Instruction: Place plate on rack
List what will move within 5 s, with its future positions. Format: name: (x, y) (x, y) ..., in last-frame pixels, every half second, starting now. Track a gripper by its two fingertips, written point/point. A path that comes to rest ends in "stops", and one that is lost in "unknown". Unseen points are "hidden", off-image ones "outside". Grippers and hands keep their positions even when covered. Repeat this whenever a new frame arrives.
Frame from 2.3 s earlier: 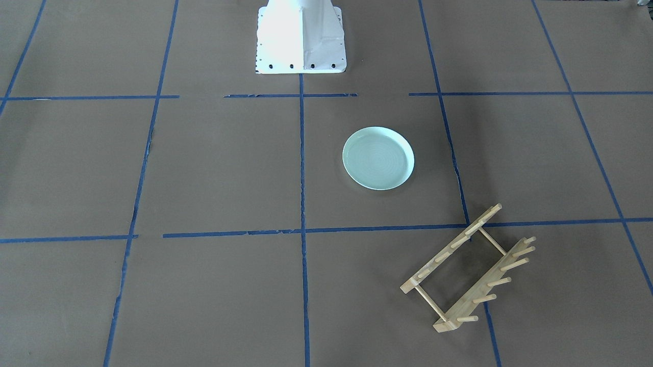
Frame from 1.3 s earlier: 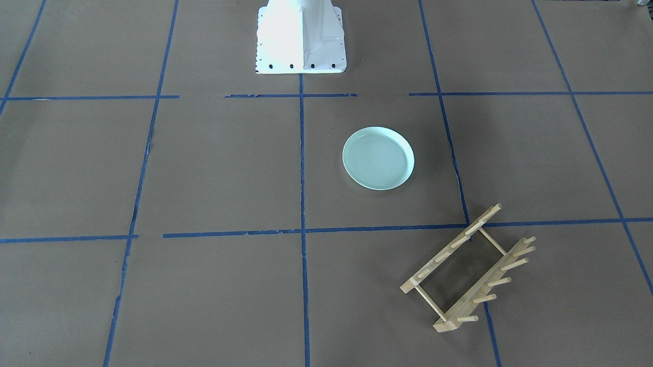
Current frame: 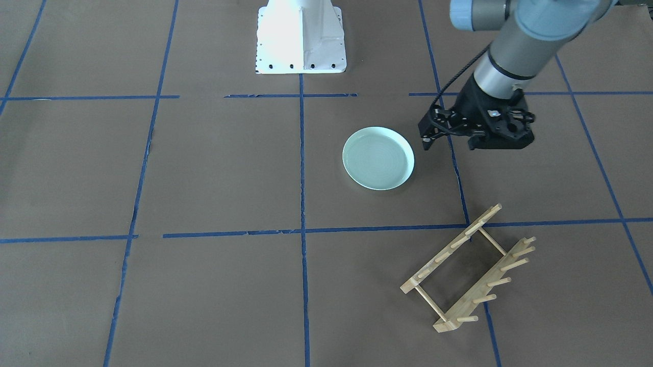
pale mint green plate: (379, 158) (379, 158) (379, 158) (379, 158) (379, 158) (379, 157) (379, 153) (380, 148) (393, 141) (422, 133) (452, 140)
robot's left gripper: (463, 147)/(421, 147) (390, 137)/(352, 140) (370, 161)/(335, 166) (365, 166)/(332, 171) (361, 162)/(330, 166) (358, 160)/(333, 164) (350, 161)/(338, 162) (344, 159)/(343, 159) (358, 138)/(357, 138) (394, 121)/(393, 121) (445, 114)/(444, 114)

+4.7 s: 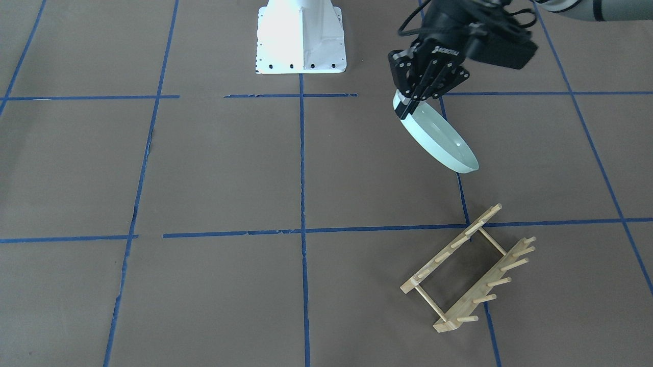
pale mint green plate: (436, 131) (464, 146) (472, 166) (478, 186) (484, 208) (488, 236) (491, 250) (493, 264) (488, 270) (479, 272) (470, 274)
robot's left gripper: (419, 116)/(418, 115) (450, 119)/(449, 118) (477, 134)/(477, 133) (509, 152)/(509, 150) (499, 177)/(500, 177) (505, 212)/(506, 212) (508, 235)/(509, 234) (509, 247)/(509, 246) (508, 257)/(509, 256) (497, 265)/(497, 265) (480, 264)/(480, 263)

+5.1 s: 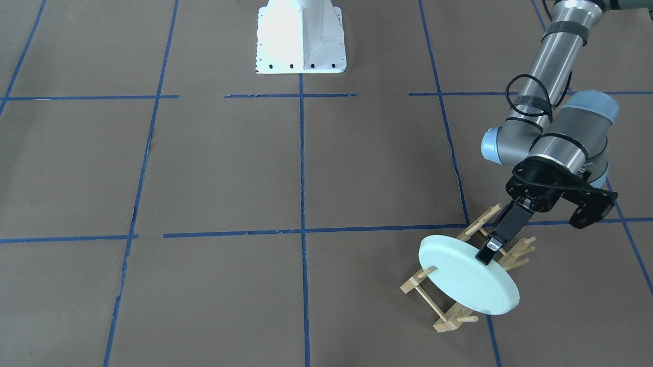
pale mint green plate: (468, 274) (462, 285) stops
robot's left gripper: (480, 264)/(480, 263) (481, 264)/(488, 258) (485, 264)/(491, 255) (511, 253)/(500, 236) (576, 222)/(547, 203) (635, 199)/(585, 186) outside/(614, 179) outside/(648, 165) outside outside outside

